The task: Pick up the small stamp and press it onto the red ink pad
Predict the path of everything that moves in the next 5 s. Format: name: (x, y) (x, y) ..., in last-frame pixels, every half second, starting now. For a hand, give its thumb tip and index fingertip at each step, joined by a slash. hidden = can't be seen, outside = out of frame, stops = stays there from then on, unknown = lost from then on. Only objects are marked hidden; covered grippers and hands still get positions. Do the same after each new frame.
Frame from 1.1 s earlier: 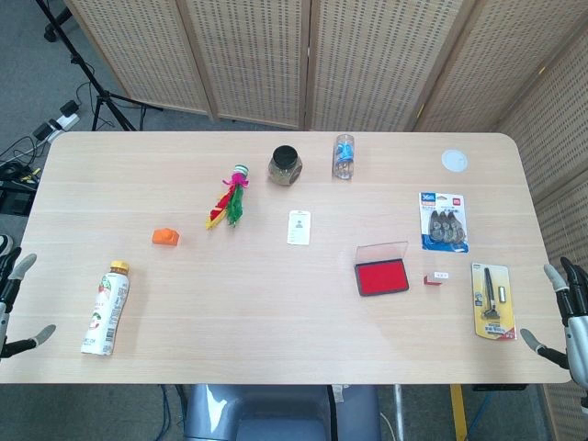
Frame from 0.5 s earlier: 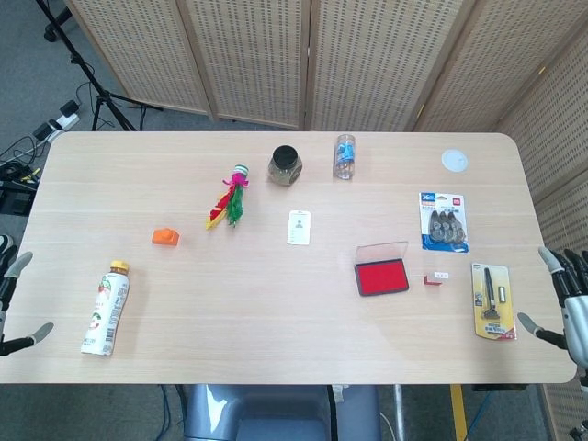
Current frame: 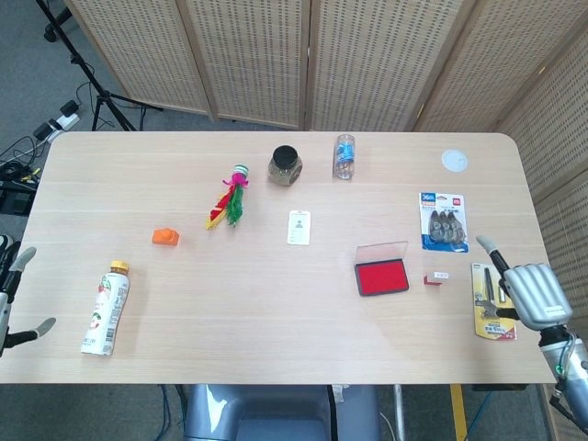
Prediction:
small red and white stamp: (435, 278) (435, 278) (435, 278) (435, 278) (435, 278) (435, 278) (434, 278) (424, 279) (390, 287) (374, 279) (381, 275)
right robot hand: (477, 302)/(479, 238) (462, 295)/(456, 252) (451, 289)/(447, 258) (443, 286)/(441, 262) (439, 283)/(436, 264) (436, 280)/(436, 267) (436, 279)/(436, 270) (427, 281)/(425, 272) (394, 290)/(388, 277) (378, 282)/(370, 270) (384, 278)/(375, 265)

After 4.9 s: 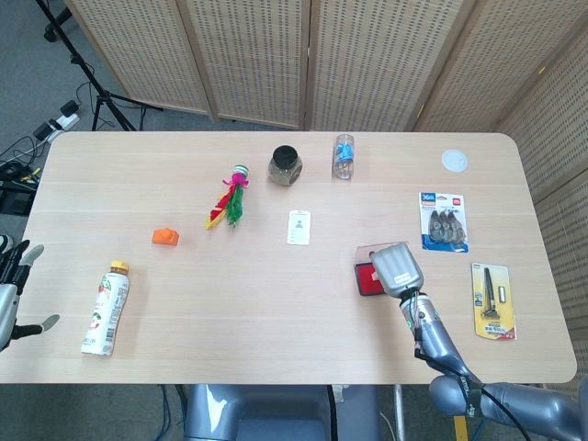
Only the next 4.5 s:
small red and white stamp: (380, 275) (382, 277) (383, 277) (384, 277) (384, 277) (384, 277) (383, 277) (396, 296) (399, 305) (400, 306)
right robot hand: (383, 277)/(375, 265) (385, 279)/(377, 266) (386, 280)/(378, 267) (387, 280)/(378, 267) (387, 280)/(379, 267) (387, 280)/(379, 267) (387, 279)/(378, 266) (398, 299)/(388, 287) (401, 308)/(390, 295) (402, 308)/(392, 296)

